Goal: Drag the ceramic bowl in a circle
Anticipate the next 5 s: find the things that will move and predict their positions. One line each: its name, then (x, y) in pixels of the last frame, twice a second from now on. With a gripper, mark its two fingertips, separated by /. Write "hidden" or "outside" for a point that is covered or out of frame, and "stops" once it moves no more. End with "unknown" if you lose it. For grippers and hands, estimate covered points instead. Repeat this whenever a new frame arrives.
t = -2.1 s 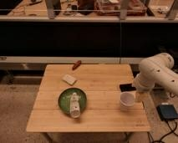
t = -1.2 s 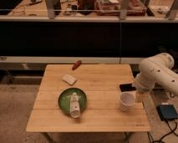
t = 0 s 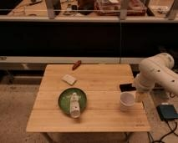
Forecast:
robot's right gripper: (137, 101)/(132, 85) (126, 98)/(120, 82) (114, 99)/(104, 85) (114, 98)/(103, 84) (107, 93)/(94, 83) (104, 93)/(90, 85) (99, 94)/(84, 91) (97, 93)/(83, 93) (96, 93)/(82, 93) (94, 91)/(80, 92) (87, 93)/(79, 94)

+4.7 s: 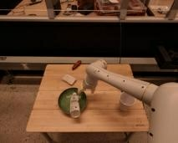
green ceramic bowl: (73, 101) (72, 102) (71, 101) (76, 99) (82, 99) (84, 105) (76, 110) (65, 109) (65, 99) (73, 94) (85, 94)
plastic bottle with white label: (75, 106) (74, 107) (73, 106) (76, 104) (82, 106) (83, 113) (72, 118) (55, 115) (55, 102) (64, 97) (82, 98)
robot's right gripper: (91, 92)/(78, 93) (86, 93)/(79, 94) (84, 94)/(80, 95) (87, 96)/(86, 96) (96, 99)/(95, 99) (98, 103)/(97, 103) (88, 104)/(87, 105) (78, 100)/(77, 101) (75, 92)/(74, 92) (84, 91)/(83, 91) (98, 94)/(98, 94)

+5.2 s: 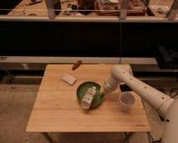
green ceramic bowl: (90, 95) (95, 101) (89, 111) (80, 110) (69, 107) (66, 102) (72, 94) (84, 92) (91, 98) (90, 109) (81, 111)
plastic bottle with white label: (89, 98) (94, 106) (89, 116) (77, 116) (65, 113) (60, 107) (66, 96) (77, 93) (86, 102) (85, 115) (75, 117)
robot's right gripper: (102, 95)/(101, 95) (108, 99)/(107, 99) (103, 106)/(102, 107) (91, 108)/(90, 108) (80, 103)/(79, 104) (77, 96)/(76, 96) (84, 91)/(83, 91) (95, 93)/(94, 93) (103, 98)/(102, 98) (104, 106)/(103, 106) (95, 110)/(94, 111)

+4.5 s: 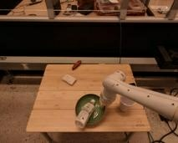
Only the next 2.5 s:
green ceramic bowl: (90, 109) (81, 111) (71, 112) (64, 111) (69, 104) (74, 97)
plastic bottle with white label: (85, 115) (75, 117) (64, 118) (57, 118) (62, 109) (67, 100)
robot's right gripper: (104, 106)/(103, 106) (95, 110)/(94, 111) (83, 108)/(82, 109) (76, 104)/(75, 104) (77, 96)/(76, 96) (85, 94)/(84, 94)

